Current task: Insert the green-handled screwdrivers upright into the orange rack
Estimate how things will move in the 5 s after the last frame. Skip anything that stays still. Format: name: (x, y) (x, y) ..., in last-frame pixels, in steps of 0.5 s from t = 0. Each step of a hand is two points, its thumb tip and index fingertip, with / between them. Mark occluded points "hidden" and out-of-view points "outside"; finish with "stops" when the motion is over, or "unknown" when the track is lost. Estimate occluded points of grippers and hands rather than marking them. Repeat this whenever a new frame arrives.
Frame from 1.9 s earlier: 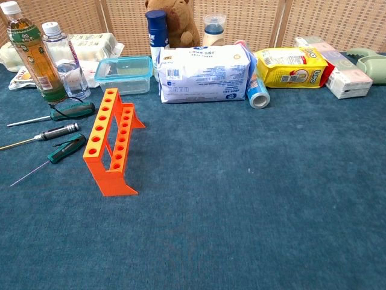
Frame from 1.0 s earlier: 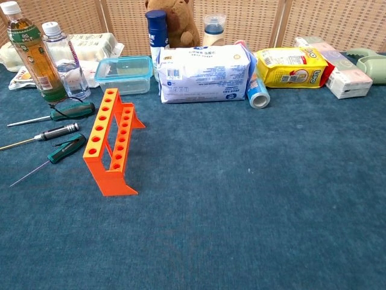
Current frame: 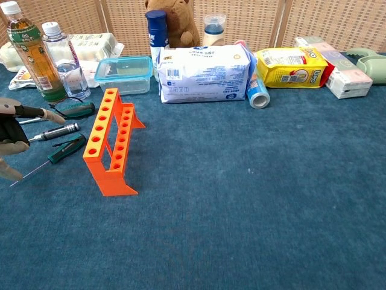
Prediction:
small green-handled screwdriver: (60, 153) (60, 153) (60, 152) (60, 151) (60, 150) (60, 150) (60, 150) (59, 150) (59, 150) (59, 148) (39, 125)
five-fingered robot hand: (20, 178)/(63, 122) (22, 185)/(60, 132) (31, 190)/(68, 136) (38, 192)/(77, 137) (48, 182)/(84, 134) (61, 166)/(87, 133) (66, 161)/(87, 140) (65, 159)/(83, 144) (65, 158)/(82, 145) (65, 156)/(81, 144) (42, 132)/(61, 120)

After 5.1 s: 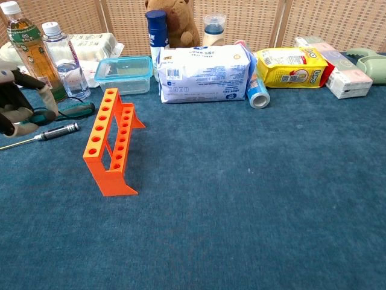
small green-handled screwdriver: (34, 119) (17, 62) (15, 109) (25, 105) (38, 105) (48, 103) (55, 102) (58, 106) (60, 106) (63, 109) (69, 115)
five-fingered robot hand: (36, 126)/(56, 114) (8, 66)/(27, 39) (0, 103)/(1, 65) (3, 107)/(18, 71) (24, 111)/(43, 79) (37, 111)/(55, 81) (44, 109)/(62, 80) (48, 112)/(65, 82) (50, 110)/(66, 82) (53, 113)/(68, 86) (59, 119)/(74, 94)

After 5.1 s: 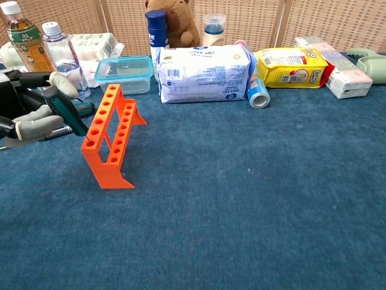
small green-handled screwdriver: (71, 117) (78, 124) (78, 125) (80, 126) (87, 126) stops
five-fingered robot hand: (61, 120)/(75, 96) (68, 127)/(81, 106) (66, 124)/(92, 95) (45, 108)/(76, 70) (13, 80)/(34, 39) (1, 80)/(7, 44) (12, 100)/(23, 69) (36, 109)/(46, 82) (56, 114)/(65, 89) (65, 117)/(74, 93) (70, 119)/(78, 97)

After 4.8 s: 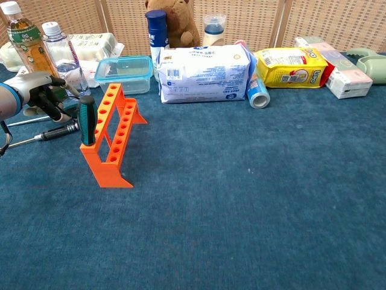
large green-handled screwdriver: (63, 114) (63, 115) (63, 114) (63, 114) (63, 114) (65, 108) (62, 91) (56, 60) (50, 30) (55, 23) (50, 37)
five-fingered robot hand: (69, 118)/(78, 95) (71, 120)/(78, 100) (71, 120)/(78, 101) (71, 120)/(78, 101) (71, 119)/(78, 102) (68, 112)/(73, 97) (61, 94)/(65, 76) (51, 63)/(55, 37) (40, 29)/(48, 3) (34, 10)/(53, 2) (32, 36)/(58, 11)

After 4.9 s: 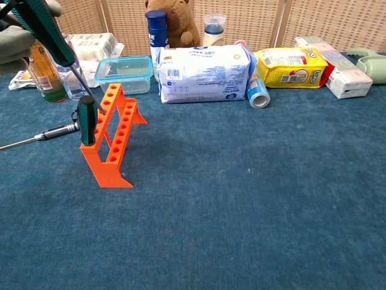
large green-handled screwdriver: (51, 37) (45, 35) (46, 38) (51, 41) (55, 43) (52, 43) (49, 43) (48, 46) (50, 50) (62, 64) (79, 83)
five-fingered robot hand: (33, 37)/(59, 12) (28, 34)/(54, 9) (32, 40)/(55, 16) (38, 44)/(61, 21) (42, 47)/(65, 25) (40, 46)/(63, 24) (36, 46)/(60, 23) (35, 51)/(59, 27) (39, 55)/(63, 33) (51, 68)/(73, 48) (69, 85)/(89, 68)

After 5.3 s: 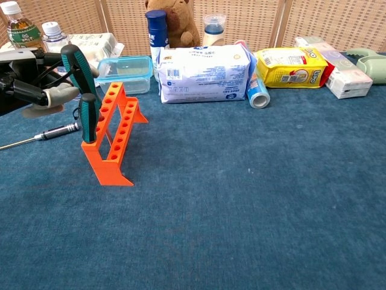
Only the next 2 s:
large green-handled screwdriver: (86, 89) (88, 93) (92, 99) stops
five-fingered robot hand: (77, 91)/(97, 75) (77, 94)/(97, 74) (79, 98)/(98, 72) (63, 83)/(86, 46) outside

